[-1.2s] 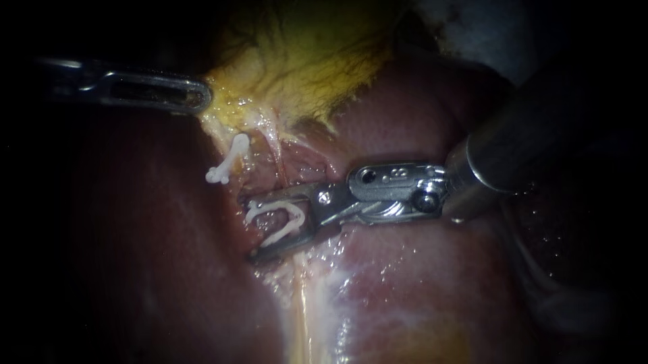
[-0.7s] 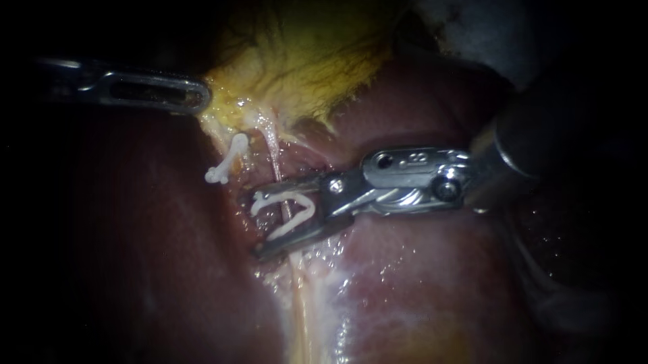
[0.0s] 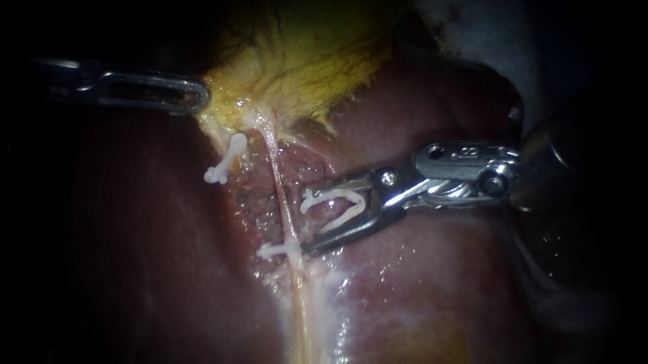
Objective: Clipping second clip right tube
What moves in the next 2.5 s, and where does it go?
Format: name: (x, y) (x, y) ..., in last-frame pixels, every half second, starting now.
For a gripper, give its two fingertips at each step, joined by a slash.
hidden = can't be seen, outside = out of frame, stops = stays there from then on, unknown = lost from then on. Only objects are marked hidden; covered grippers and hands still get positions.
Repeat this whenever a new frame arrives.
white surgical clip: (333, 208) (318, 210) (294, 215) (276, 212) (271, 228) (263, 229)
right gripper: (303, 191)/(304, 251) (289, 196)/(291, 245) (262, 203)/(269, 243) (242, 201)/(252, 236) (238, 219)/(246, 255) (226, 230)/(231, 249)

